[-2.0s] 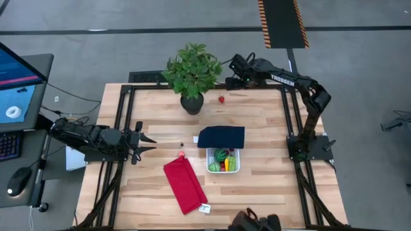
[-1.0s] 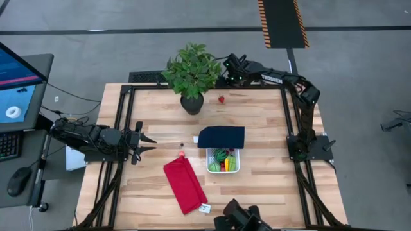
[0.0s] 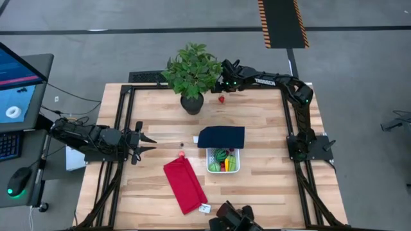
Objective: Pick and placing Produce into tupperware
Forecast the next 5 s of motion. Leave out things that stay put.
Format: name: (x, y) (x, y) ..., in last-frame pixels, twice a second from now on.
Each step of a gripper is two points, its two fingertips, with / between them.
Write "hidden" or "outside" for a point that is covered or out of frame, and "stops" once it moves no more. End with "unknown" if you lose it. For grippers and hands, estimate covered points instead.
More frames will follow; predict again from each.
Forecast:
robot's right gripper: (216, 90)/(223, 90) (217, 94)/(224, 93) (215, 94)/(222, 93) (216, 95)/(221, 95) (218, 96)/(220, 96) (219, 97)/(219, 97) (219, 96)/(219, 96) (217, 95)/(220, 95) (216, 97)/(224, 95) (219, 98)/(226, 95) (219, 99)/(225, 96)

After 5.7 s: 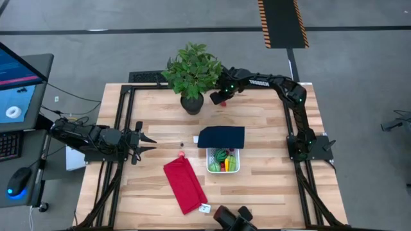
red strawberry: (223, 103) (225, 99) (229, 93) (233, 87) hidden hidden hidden hidden hidden hidden (222, 164)
robot's right gripper: (221, 99)/(221, 99) (224, 98)/(224, 98) (226, 93)/(226, 93) (231, 81)/(231, 81) (232, 80)/(232, 80) (232, 85)/(232, 85) (227, 116)/(227, 115) (224, 148)/(225, 148) (222, 156)/(223, 155) (218, 152)/(220, 151) (208, 135)/(209, 135)

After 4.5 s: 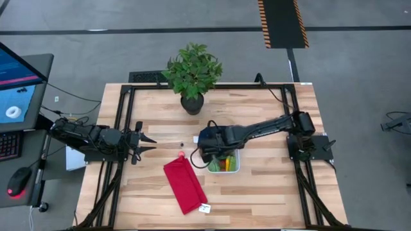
robot's right gripper: (218, 152)/(220, 151) (208, 135)/(209, 135) (208, 135)/(209, 133) (192, 197)/(192, 194) (175, 183)/(174, 180) (175, 144)/(173, 142) (203, 148)/(202, 146) (236, 147)/(235, 145) (246, 146)/(245, 144) (250, 145)/(250, 143) (258, 142)/(257, 140)

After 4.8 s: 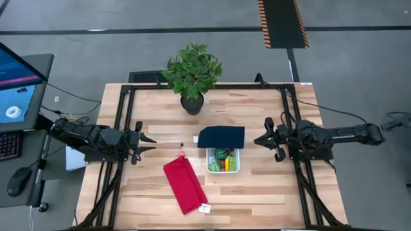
robot's left gripper: (157, 143)/(157, 147) (157, 143)/(157, 147) (157, 143)/(157, 147) (157, 143)/(157, 147) (157, 143)/(157, 147) (156, 128)/(157, 132) (158, 129)/(159, 131) (159, 134)/(160, 137) (158, 136)/(159, 139) (159, 137)/(160, 140) (169, 144)/(170, 150)

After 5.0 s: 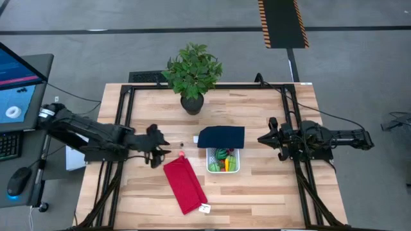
robot's left gripper: (169, 144)/(170, 150) (180, 147)/(181, 155) (178, 148)/(181, 154) (183, 154)/(184, 161) (180, 151)/(183, 157) (176, 148)/(181, 156) (176, 147)/(183, 156) (179, 148)/(186, 157) (178, 148)/(185, 156) (180, 149)/(183, 153) (181, 149)/(183, 151)

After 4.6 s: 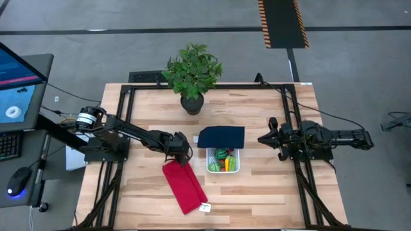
red strawberry: (222, 164) (222, 164) (222, 164) (222, 164) (222, 164) (222, 164) (222, 164) (222, 164) (218, 163) (212, 161) (210, 161)
white container of produce: (223, 153) (223, 153) (223, 153) (223, 153) (223, 153) (223, 153) (223, 153) (223, 153) (220, 152) (215, 151) (214, 151)
robot's left gripper: (180, 149)/(183, 152) (181, 148)/(183, 151) (185, 147)/(187, 149) (185, 147)/(187, 150) (185, 147)/(188, 150) (191, 150)/(193, 152) (200, 149)/(202, 152) (212, 154)/(213, 158) (216, 154)/(218, 158) (204, 143)/(210, 151) (189, 140)/(193, 145)

